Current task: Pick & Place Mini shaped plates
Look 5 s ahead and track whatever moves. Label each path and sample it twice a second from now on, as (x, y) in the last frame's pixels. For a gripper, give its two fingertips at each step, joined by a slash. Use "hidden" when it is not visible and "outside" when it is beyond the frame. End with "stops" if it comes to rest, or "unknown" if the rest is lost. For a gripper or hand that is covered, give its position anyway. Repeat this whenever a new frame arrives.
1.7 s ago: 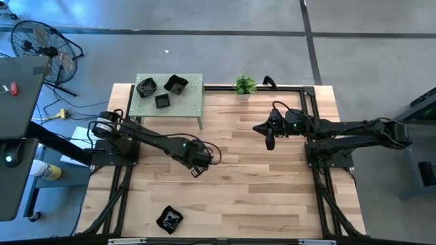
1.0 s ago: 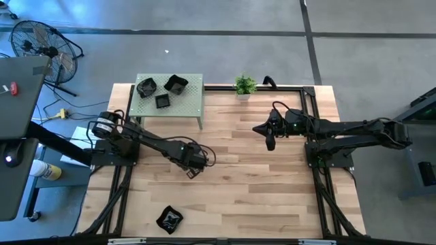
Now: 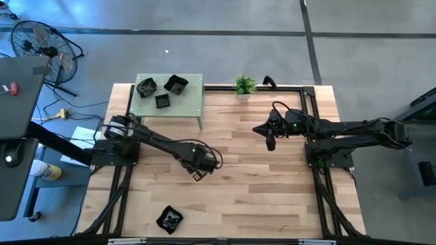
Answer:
robot's left gripper: (188, 161)/(191, 165) (188, 159)/(191, 162) (185, 160)/(188, 163) (187, 161)/(187, 161) (199, 152)/(199, 152) (206, 146)/(206, 146) (189, 134)/(189, 134) (167, 105)/(167, 105) (161, 105)/(161, 105) (160, 102)/(160, 103) (159, 99)/(161, 104)

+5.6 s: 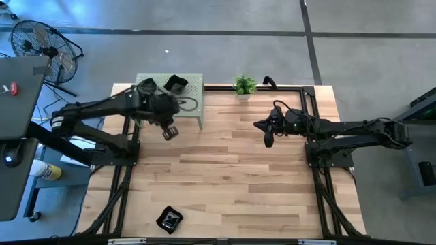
black wavy-edged plate: (170, 220) (170, 220) (170, 220) (170, 220) (170, 220) (175, 217) (187, 190) (188, 120) (172, 77) (173, 79) (174, 81)
robot's left gripper: (172, 119)/(172, 119) (184, 155)/(184, 155) (182, 194)/(184, 195) (164, 214)/(169, 216) (164, 209)/(168, 212) (167, 211)/(167, 211) (183, 186)/(183, 186) (186, 116)/(186, 116) (163, 66)/(163, 66) (168, 69)/(168, 69) (168, 71)/(168, 71)

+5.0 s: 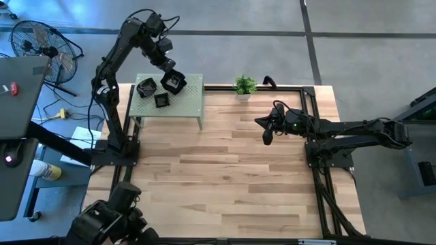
robot's left gripper: (168, 71)/(168, 71) (167, 70)/(170, 72) (206, 73)/(206, 74) (241, 100)/(241, 100) (224, 110)/(224, 110) (185, 113)/(185, 113) (166, 119)/(166, 119) (167, 124)/(167, 124) (166, 126)/(166, 126) (172, 136)/(172, 136) (170, 120)/(170, 120)
robot's right gripper: (254, 120)/(254, 120) (254, 121)/(255, 121) (255, 120)/(255, 120) (267, 124)/(267, 123) (274, 125)/(274, 125) (279, 124)/(279, 124) (283, 115)/(283, 115) stops

